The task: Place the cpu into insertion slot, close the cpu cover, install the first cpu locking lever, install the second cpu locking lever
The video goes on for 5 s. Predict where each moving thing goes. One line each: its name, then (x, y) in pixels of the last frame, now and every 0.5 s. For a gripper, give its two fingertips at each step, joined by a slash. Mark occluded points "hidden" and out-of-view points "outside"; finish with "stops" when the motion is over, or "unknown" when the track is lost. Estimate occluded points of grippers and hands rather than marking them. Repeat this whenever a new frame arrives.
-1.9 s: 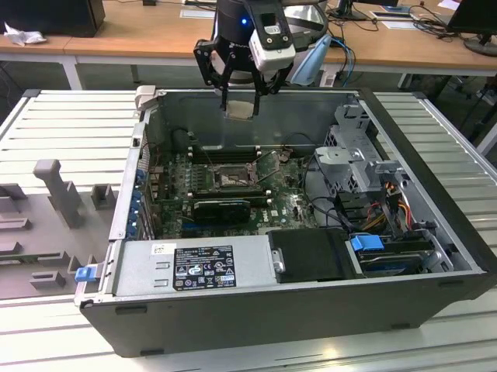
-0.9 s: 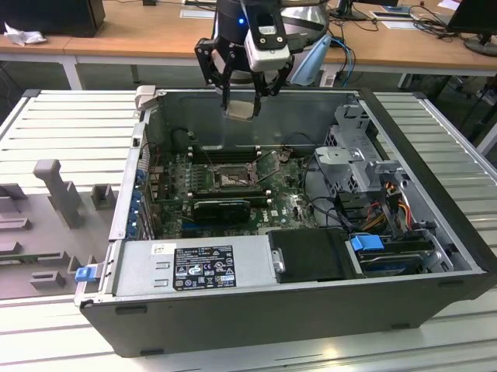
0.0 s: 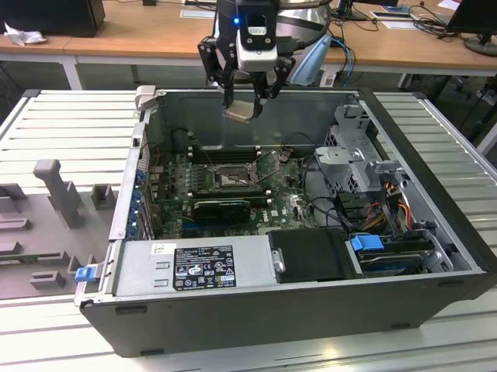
gripper: (255, 115)/(231, 108) (255, 116)/(231, 108) (255, 118)/(232, 109) (256, 119)/(233, 109) (256, 120)/(234, 110) (256, 121)/(234, 110) (256, 122)/(235, 111) (255, 124)/(237, 111) (255, 125)/(238, 112) stops

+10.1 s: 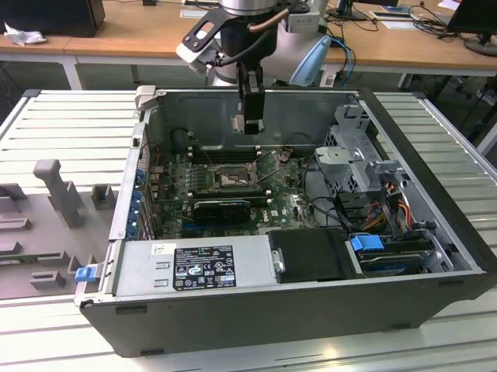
silver CPU chip: (248, 123) (248, 124) (248, 125) (248, 127) (247, 130) (246, 133) (246, 136) (245, 138) stops
gripper: (251, 134)/(248, 118) (250, 134)/(249, 118) (250, 135)/(249, 119) (249, 136)/(251, 120) (248, 140)/(250, 124) (248, 143)/(248, 126) (248, 146)/(247, 130) stops

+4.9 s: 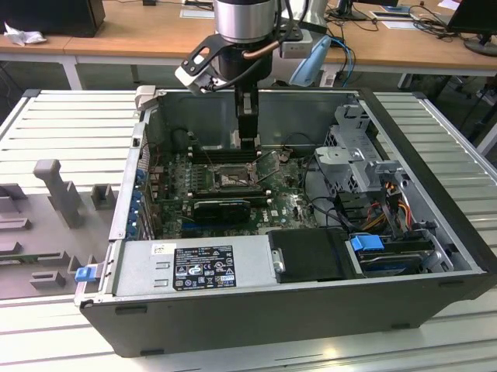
silver CPU chip: (245, 139) (245, 141) (244, 142) (243, 143) (242, 144) (242, 146) (241, 148) (241, 149) (241, 150) (241, 153) (240, 157)
gripper: (247, 150)/(247, 133) (247, 150)/(246, 134) (246, 151)/(245, 135) (244, 152)/(244, 136) (243, 155)/(243, 138) (243, 157)/(242, 140) (243, 158)/(241, 141) (243, 158)/(241, 142) (243, 159)/(241, 143) (242, 161)/(241, 145) (242, 166)/(240, 150)

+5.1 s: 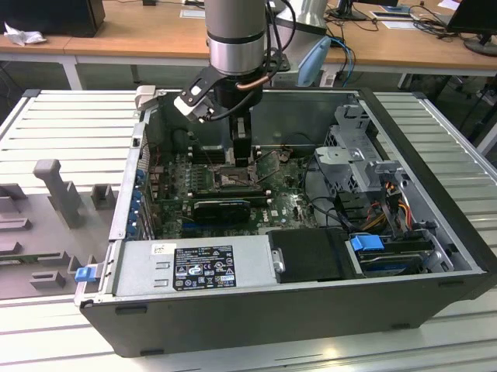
silver CPU chip: (240, 157) (240, 158) (239, 159) (239, 160) (239, 161) (239, 163) (239, 164) (238, 165) (238, 166) stops
metal CPU socket cover: (266, 166) (266, 166) (266, 166) (266, 166) (266, 166) (266, 166) (266, 166) (266, 166) (262, 165) (259, 165) (256, 164)
gripper: (242, 167)/(240, 150) (241, 168)/(240, 152) (241, 169)/(240, 153) (241, 170)/(240, 154) (241, 171)/(240, 155) (241, 172)/(240, 156) (241, 173)/(239, 156) (241, 174)/(239, 157) (241, 174)/(239, 158) (240, 176)/(239, 160) (240, 179)/(238, 163)

